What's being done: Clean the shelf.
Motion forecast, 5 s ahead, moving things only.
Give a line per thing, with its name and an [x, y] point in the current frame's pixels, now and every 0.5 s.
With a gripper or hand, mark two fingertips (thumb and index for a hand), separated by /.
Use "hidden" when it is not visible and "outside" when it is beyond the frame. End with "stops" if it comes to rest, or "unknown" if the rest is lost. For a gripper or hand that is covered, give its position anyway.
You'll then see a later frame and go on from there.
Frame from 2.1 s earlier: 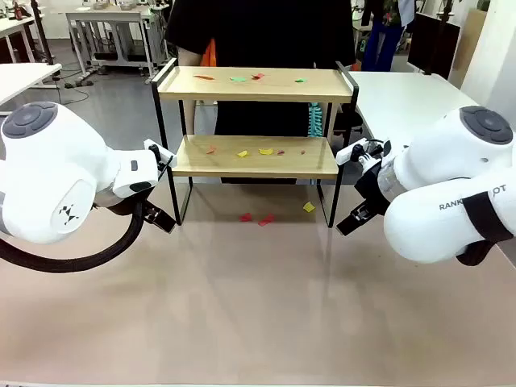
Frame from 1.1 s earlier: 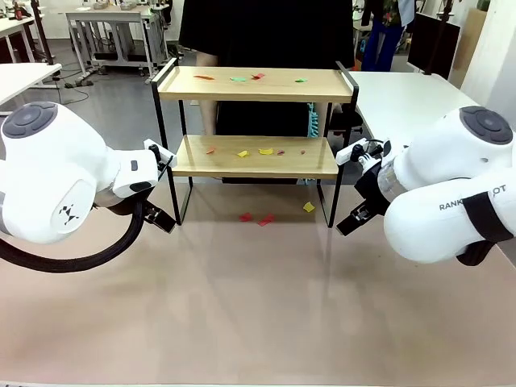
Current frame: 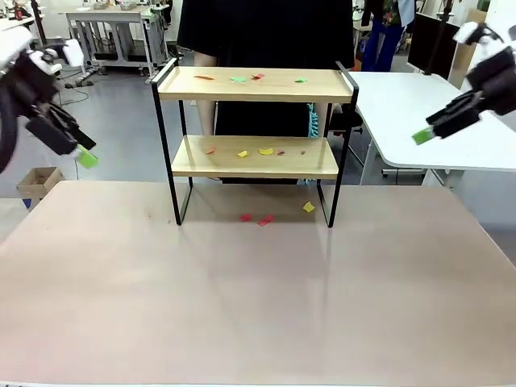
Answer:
turquoise microfiber duster: [313, 135] [313, 135] [313, 135] [314, 135] [313, 135] [312, 135] [311, 135] [311, 135] [316, 130] [331, 116] [345, 102]
hand on the right: [311, 157]/[314, 169] [311, 157]/[314, 169] [312, 157]/[314, 169] [312, 157]/[314, 169] [312, 157]/[314, 169] [311, 157]/[313, 169] [311, 157]/[313, 169] [310, 157]/[312, 169] [317, 148]/[318, 162] [335, 126]/[333, 145] [354, 104]/[349, 128]
robot's left gripper: [91, 166]/[91, 148] [63, 163]/[76, 141] [62, 166]/[75, 144] [66, 160]/[78, 140] [62, 141]/[74, 120] [44, 136]/[59, 115] [41, 135]/[57, 115] [44, 138]/[60, 118] stops
robot's right gripper: [427, 126]/[413, 140] [457, 134]/[460, 151] [458, 137]/[462, 153] [461, 136]/[468, 151] [472, 121]/[484, 135] [484, 114]/[499, 128] [484, 113]/[499, 127] [481, 119]/[495, 133] [479, 123]/[494, 137] stops

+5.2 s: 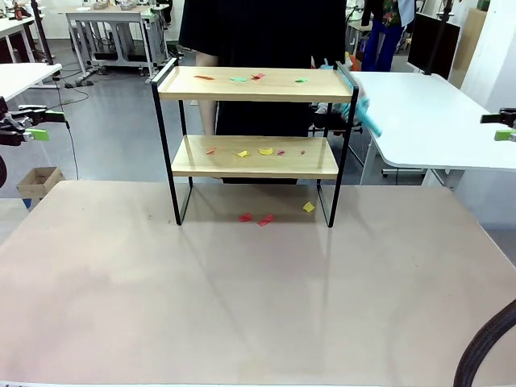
turquoise microfiber duster: [351, 97] [363, 97] [375, 97] [381, 96] [377, 95] [375, 96] [377, 96] stops
hand on the right: [361, 95]/[355, 121] [373, 94]/[369, 120] [385, 93]/[383, 120] [390, 91]/[391, 118] [385, 90]/[386, 118] [381, 90]/[383, 119] [383, 91]/[385, 119] [386, 91]/[387, 120] stops
robot's right gripper: [480, 123]/[494, 137] [480, 123]/[494, 137] [480, 123]/[494, 137] [480, 123]/[494, 137] [502, 70]/[512, 81] [481, 50]/[475, 53] [449, 65]/[430, 74] [455, 67]/[437, 75] [438, 77]/[415, 82] [432, 101]/[404, 106] [426, 119]/[397, 124]

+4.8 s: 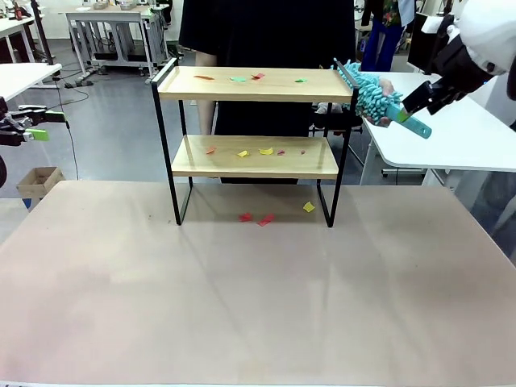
turquoise microfiber duster: [380, 97] [380, 97] [381, 98] [382, 98] [388, 98] [391, 100] [394, 102] [401, 113] [428, 161] [454, 208] [473, 249]
hand on the right: [387, 93]/[388, 121] [388, 92]/[388, 120] [389, 93]/[389, 121] [389, 92]/[392, 119] [391, 90]/[401, 121] [362, 115]/[369, 139] [333, 140]/[337, 157] [310, 160]/[312, 172] stops
robot's right gripper: [427, 114]/[398, 119] [418, 125]/[395, 129] [408, 128]/[402, 129] [411, 126]/[406, 126] [416, 124]/[412, 125] [415, 127]/[411, 128] [415, 127]/[411, 128] [444, 123]/[439, 124] outside outside outside

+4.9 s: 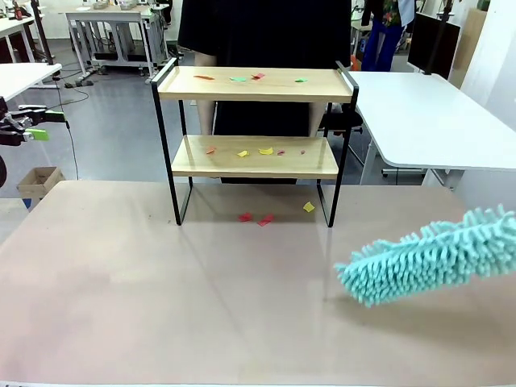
turquoise microfiber duster: [476, 246] [464, 260] [460, 266] [460, 266] [460, 266] [460, 266] [460, 266] [431, 259] [354, 241] [302, 238] [290, 239]
hand on the left: [214, 164]/[212, 176] [216, 164]/[213, 176] [219, 164]/[216, 176] [225, 169]/[221, 181] [232, 177]/[227, 189] [234, 179]/[229, 190] [234, 178]/[228, 190] [233, 174]/[228, 187] [229, 160]/[223, 173] [218, 162]/[214, 174] [216, 162]/[213, 174]
hand on the right: [309, 160]/[311, 172] [309, 160]/[312, 172] [310, 160]/[312, 172] [312, 161]/[314, 173] [314, 162]/[316, 174] [320, 166]/[320, 180] [319, 165]/[319, 178] [311, 161]/[313, 173] stops
robot's right gripper: outside outside outside outside outside outside outside outside [427, 242]/[427, 245] [353, 252]/[349, 254] [344, 254]/[340, 256]

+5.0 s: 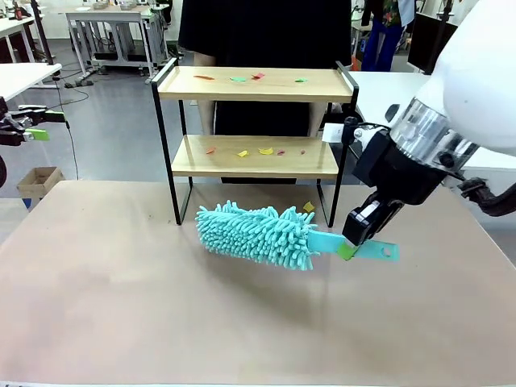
turquoise microfiber duster: [290, 239] [263, 229] [238, 219] [227, 210] [222, 206] [223, 206] [206, 206] [192, 207] [190, 215] [190, 216] [199, 218]
robot's right gripper: [344, 254]/[340, 256] [318, 249]/[313, 251] [268, 239]/[262, 240] [245, 233]/[239, 233] [228, 229]/[222, 229] [231, 230]/[225, 230] [204, 229]/[199, 229] [192, 227]/[186, 226] [183, 239]/[178, 239] [184, 241]/[179, 241] [185, 247]/[180, 246]

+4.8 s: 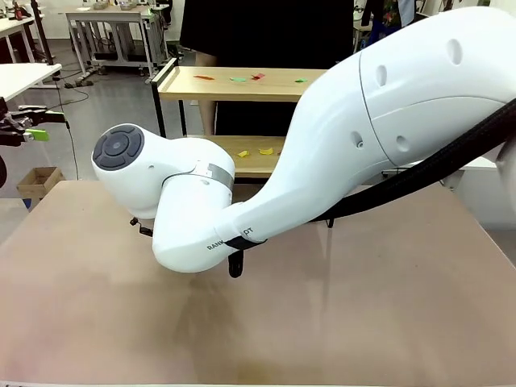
turquoise microfiber duster: [190, 216] [211, 221] [246, 217] [282, 218] [316, 218] [319, 214] [320, 209] [324, 207] [323, 207] [307, 208] [321, 213]
robot's right gripper: [184, 241]/[179, 241] [202, 253]/[197, 253] [240, 249]/[235, 248] [280, 251]/[275, 250] [325, 253]/[320, 252] [329, 248]/[323, 247] [325, 243]/[319, 242] [336, 237]/[330, 236] [340, 241]/[334, 241] [336, 234]/[331, 235] [358, 233]/[354, 235]

